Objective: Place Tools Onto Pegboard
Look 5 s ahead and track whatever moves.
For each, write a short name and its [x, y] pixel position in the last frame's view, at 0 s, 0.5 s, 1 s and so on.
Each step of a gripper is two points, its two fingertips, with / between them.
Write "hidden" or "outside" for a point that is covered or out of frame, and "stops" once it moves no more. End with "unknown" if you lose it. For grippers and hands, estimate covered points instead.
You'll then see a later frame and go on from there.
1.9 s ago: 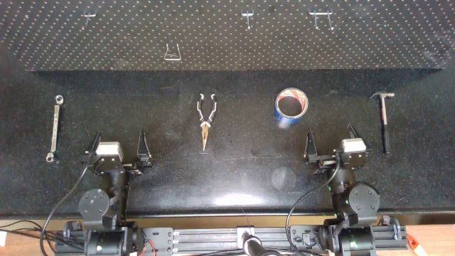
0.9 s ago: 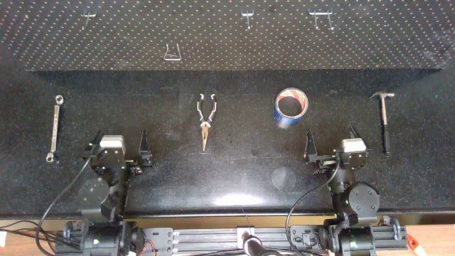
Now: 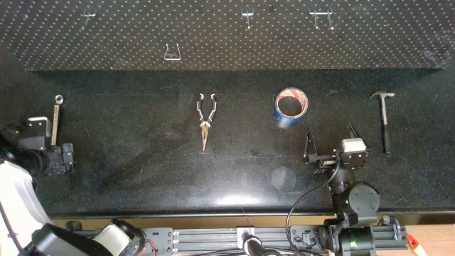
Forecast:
silver ring wrench: [55, 129] [55, 129] [55, 129] [55, 129] [55, 129] [54, 129] [54, 129] [42, 93] [68, 73] [82, 69] [84, 70]
robot's left gripper: [34, 159]/[72, 155] [24, 151]/[59, 149] [36, 137]/[69, 135] [37, 136]/[69, 133] [48, 137]/[59, 136] [53, 138]/[56, 138] [53, 138]/[55, 138] [35, 103]/[36, 103] [72, 80]/[74, 80] [84, 79]/[86, 79] [84, 79]/[86, 80]

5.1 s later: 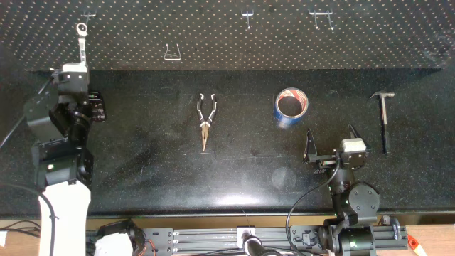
silver ring wrench: [84, 70] [88, 65] [102, 40] stops
needle-nose pliers: [206, 121] [206, 121] [206, 121] [206, 121] [206, 121] [206, 121] [206, 121] [206, 121] [206, 121] [206, 121] [193, 111]
robot's left gripper: [85, 80]/[87, 80] [88, 77]/[93, 77] [60, 126]/[106, 124] [66, 144]/[117, 145] [165, 134]/[200, 127] [185, 116]/[219, 118] [190, 107]/[222, 106] [188, 112]/[221, 111] [190, 110]/[222, 109] [190, 108]/[221, 109] [197, 106]/[215, 106]

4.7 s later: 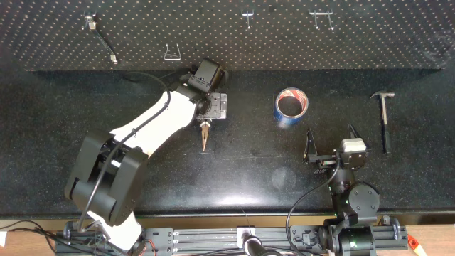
needle-nose pliers: [206, 121] [184, 104] [162, 87] [135, 47] [164, 32] [167, 38] [166, 45] stops
robot's left gripper: [191, 107]/[219, 108] [197, 106]/[215, 106] [197, 100]/[215, 100] [115, 47]/[135, 43] [153, 7]/[175, 10] [145, 29]/[184, 35] [77, 124]/[113, 114] [111, 131]/[149, 132] stops
robot's right gripper: [311, 133]/[349, 130] [311, 133]/[349, 130] [311, 133]/[349, 130] [312, 133]/[349, 130] [312, 133]/[349, 130] [311, 133]/[349, 130] [311, 133]/[349, 130] [311, 133]/[349, 130] [313, 131]/[349, 129] [262, 120]/[295, 120] [268, 112]/[296, 114]

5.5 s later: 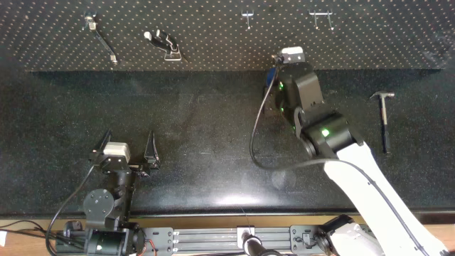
blue tape roll: [286, 83] [255, 43] [247, 30] stops
robot's right gripper: [270, 78]/[271, 77] [234, 48]/[235, 47] [233, 41]/[235, 40] [247, 52]/[285, 39] [352, 113]/[390, 120] [383, 123]/[422, 135] [381, 148]/[415, 150] [376, 146]/[408, 145] [374, 138]/[406, 137] [374, 137]/[403, 136] [385, 137]/[392, 136]

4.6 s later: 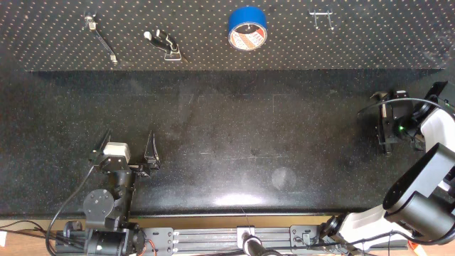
claw hammer with black handle: [385, 122] [385, 122] [384, 122] [377, 113] [360, 91] [344, 70] [330, 50] [332, 43] [319, 36] stops
robot's right gripper: [379, 137]/[398, 136] [385, 137]/[392, 136] [386, 137]/[391, 136] [387, 136]/[390, 136] [387, 133]/[388, 133] [348, 86]/[350, 86] [336, 66]/[337, 66] [339, 60]/[340, 59] [329, 69]/[368, 55] [317, 63]/[360, 61] [314, 128]/[352, 125]

